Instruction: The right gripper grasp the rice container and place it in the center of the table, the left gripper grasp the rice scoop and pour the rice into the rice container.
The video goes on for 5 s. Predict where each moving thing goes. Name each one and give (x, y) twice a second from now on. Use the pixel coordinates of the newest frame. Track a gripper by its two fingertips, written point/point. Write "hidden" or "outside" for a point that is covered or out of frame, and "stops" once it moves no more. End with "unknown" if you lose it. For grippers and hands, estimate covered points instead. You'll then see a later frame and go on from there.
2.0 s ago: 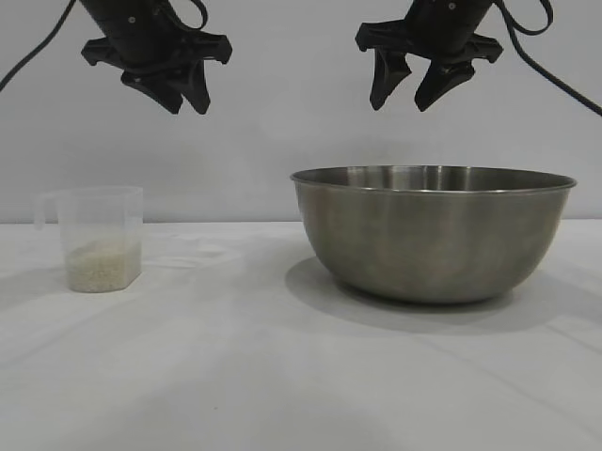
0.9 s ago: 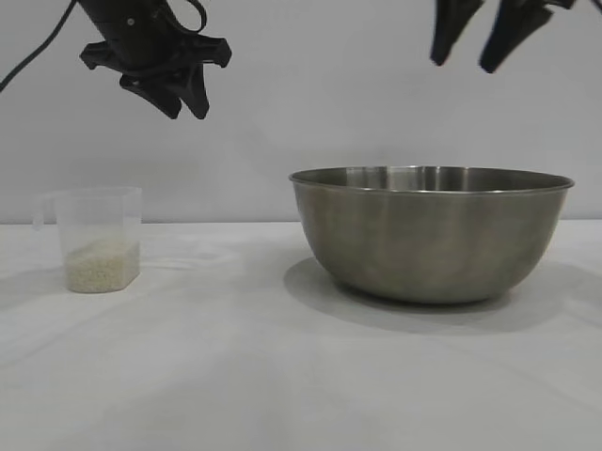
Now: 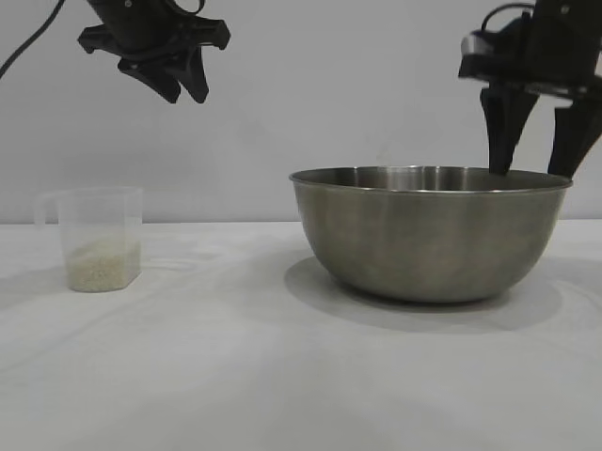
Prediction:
stainless steel bowl: (432, 230) (440, 230) (425, 230) (387, 233) stops
left gripper: (174, 101)/(202, 101) (174, 101)/(202, 101) (174, 101)/(202, 101) (174, 101)/(202, 101) (174, 101)/(202, 101) (174, 102)/(202, 102) (173, 104)/(201, 104) (173, 103)/(201, 103) (173, 100)/(201, 100) (172, 98)/(200, 98) (161, 80)/(190, 80)
right gripper: (498, 174)/(559, 179) (536, 195)/(550, 197) (523, 196)/(537, 197) (488, 198)/(502, 200) (458, 159)/(519, 169) (459, 74)/(526, 86) outside outside outside outside outside

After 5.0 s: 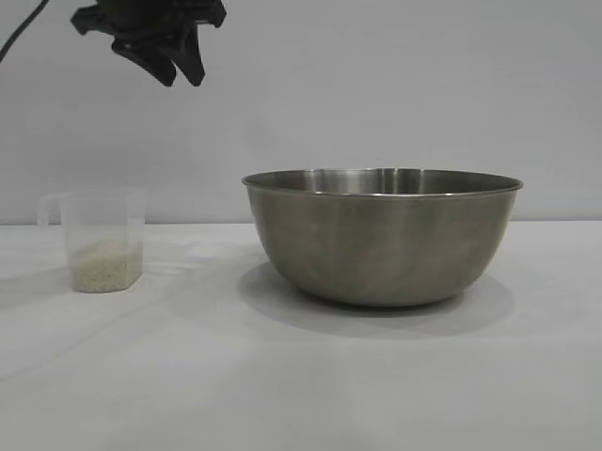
clear plastic measuring cup: (99, 238) (99, 238) (99, 238) (99, 238) (99, 238) (99, 238) (99, 238) (99, 238) (106, 238) (113, 238) (135, 211)
left gripper: (169, 85)/(198, 85) (71, 37)/(105, 33) (6, 80)/(14, 31) (16, 187)/(13, 152) (11, 268)/(13, 243) (26, 246)/(38, 226) (35, 261)/(45, 243) (52, 240)/(65, 225) (71, 214)/(89, 202) (83, 213)/(101, 208) (101, 185)/(118, 182)

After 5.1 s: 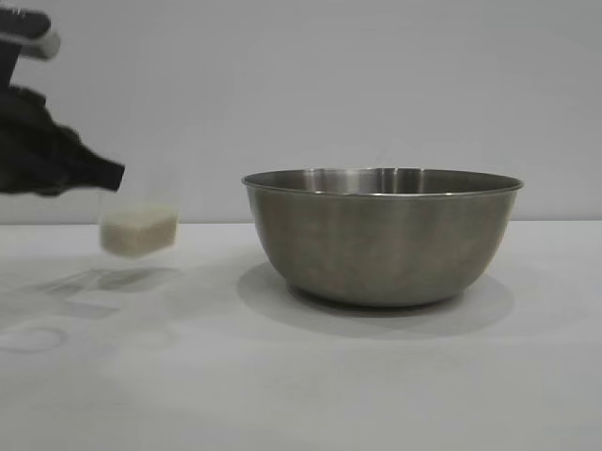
clear plastic measuring cup: (138, 207) (194, 98) (265, 48) (304, 73) (329, 99) (332, 97) (256, 76) (158, 78) (90, 164) (83, 241) (80, 245)
left gripper: (103, 180)/(120, 177) (160, 92)/(172, 55) (243, 3)/(247, 0) (307, 12)/(314, 6) (343, 35)/(357, 21) (353, 39)/(367, 25) (260, 30)/(276, 24) (150, 52)/(166, 51) (78, 128)/(96, 124) (65, 203)/(83, 198) (51, 163)/(67, 147)

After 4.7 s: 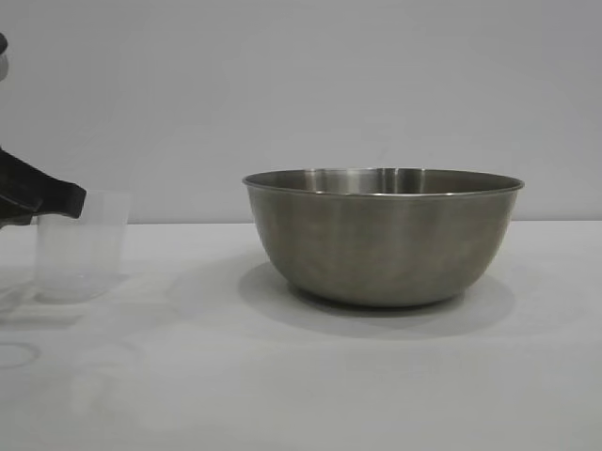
left gripper: (64, 205)/(82, 201) (44, 139)/(58, 117) (26, 78)/(37, 39) outside outside outside outside outside outside outside outside

